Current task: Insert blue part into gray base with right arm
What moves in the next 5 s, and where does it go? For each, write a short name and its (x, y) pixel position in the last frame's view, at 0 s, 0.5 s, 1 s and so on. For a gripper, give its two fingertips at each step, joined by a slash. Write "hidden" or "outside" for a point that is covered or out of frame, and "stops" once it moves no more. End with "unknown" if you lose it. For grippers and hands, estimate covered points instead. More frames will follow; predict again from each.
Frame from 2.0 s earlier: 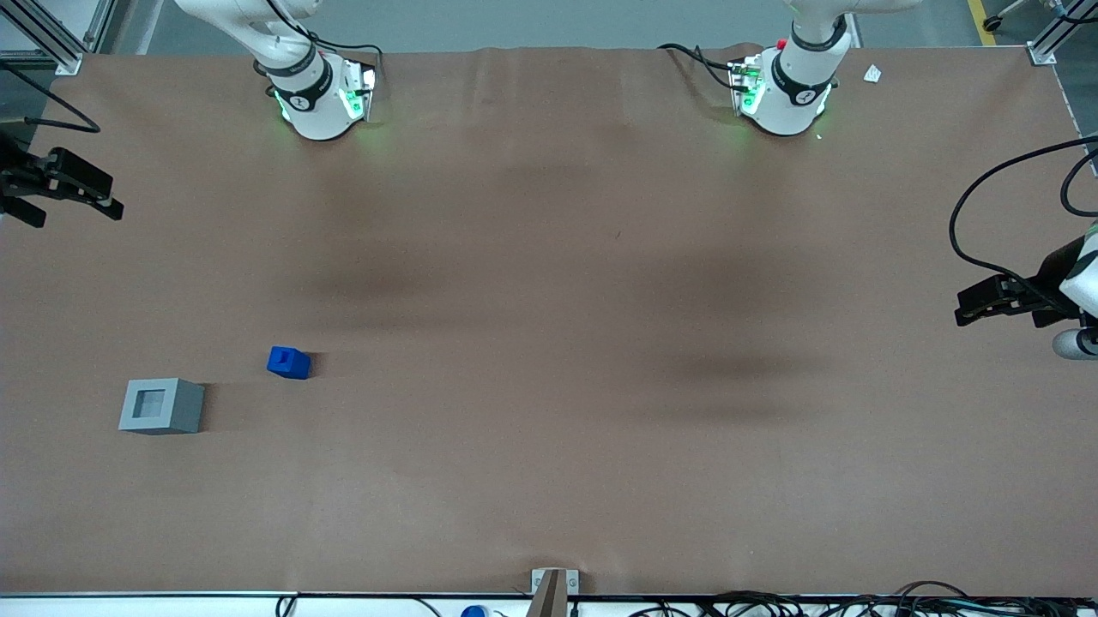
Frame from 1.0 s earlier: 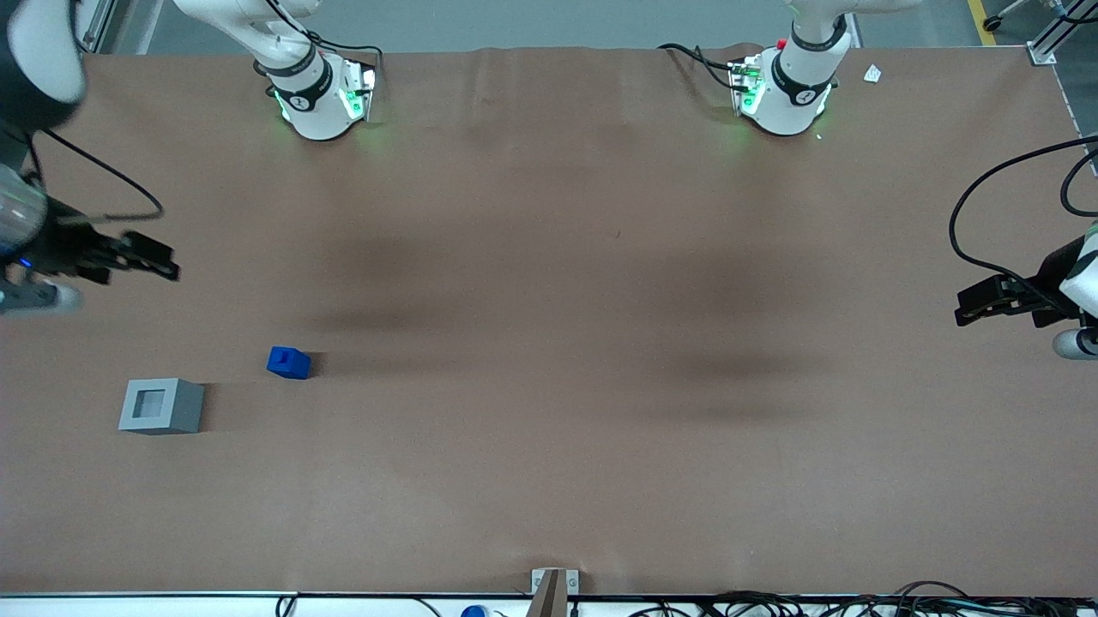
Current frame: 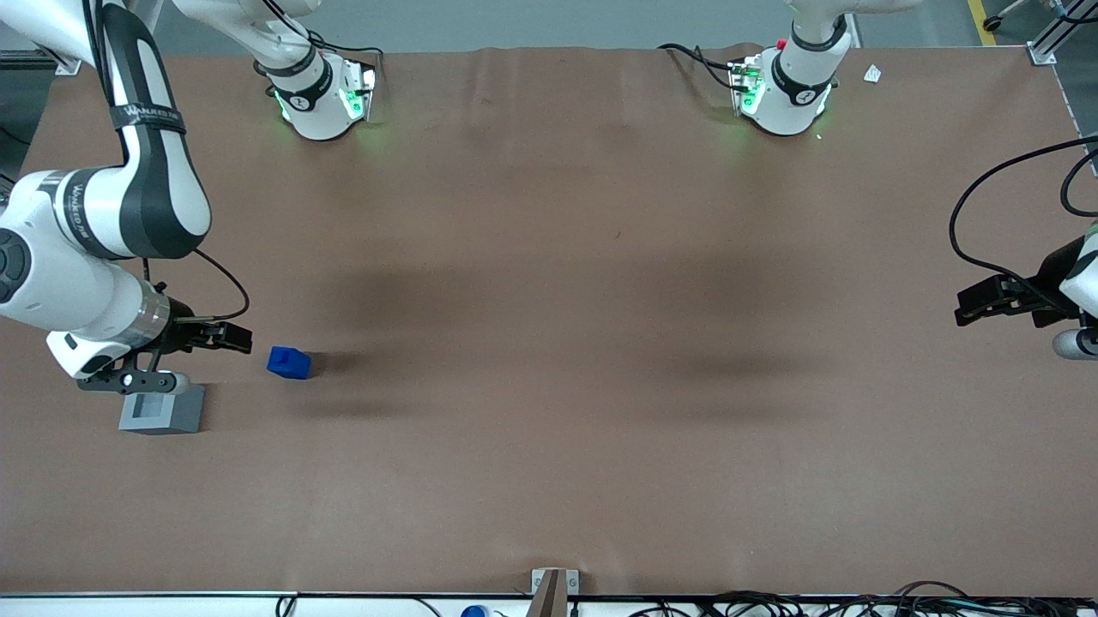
blue part: (288, 362) (288, 362) (288, 362) (288, 362) (288, 362) (288, 362) (288, 363) (283, 369) (219, 374) (145, 376) (120, 379)
gripper: (195, 346)/(248, 348) (211, 353)/(262, 355) (237, 353)/(282, 354) (255, 350)/(294, 353) (264, 357)/(300, 360) (267, 357)/(298, 360) (273, 357)/(299, 359) (273, 359)/(297, 361) (199, 368)/(225, 370) (123, 370)/(152, 370) (102, 377)/(130, 378)

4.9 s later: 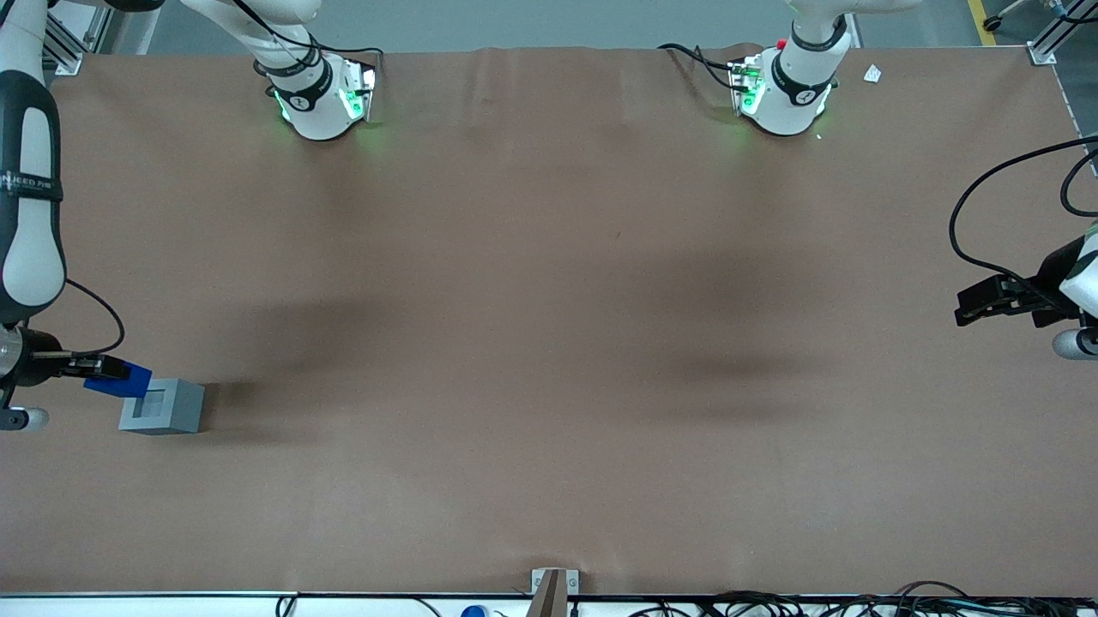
blue part: (118, 377) (125, 390) (121, 398) (119, 399) (122, 399) (127, 399) (134, 398) stops
gripper: (102, 372)/(131, 373) (111, 383)/(138, 385) (107, 393)/(135, 394) (104, 394)/(132, 395) (106, 393)/(133, 394) (112, 394)/(140, 395) (119, 392)/(146, 392) stops

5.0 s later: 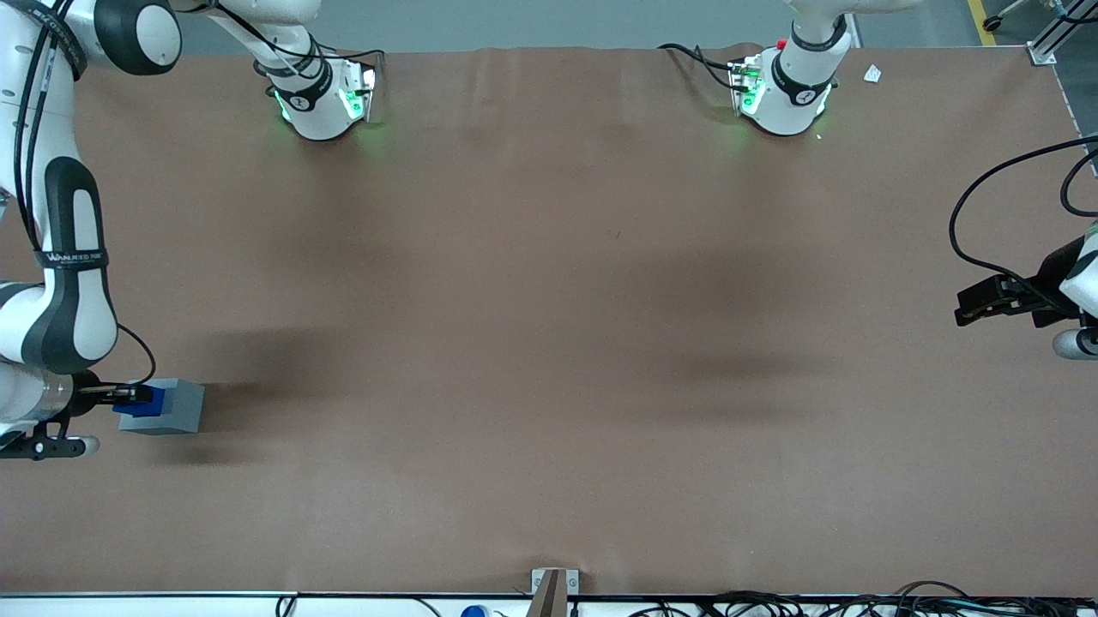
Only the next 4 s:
gripper: (126, 396)/(153, 396) (117, 396)/(155, 396) (91, 396)/(144, 395) (47, 358)/(109, 355) (40, 297)/(105, 292) (46, 230)/(112, 224) (65, 212)/(132, 205) (49, 211)/(119, 204) (47, 211)/(118, 206)

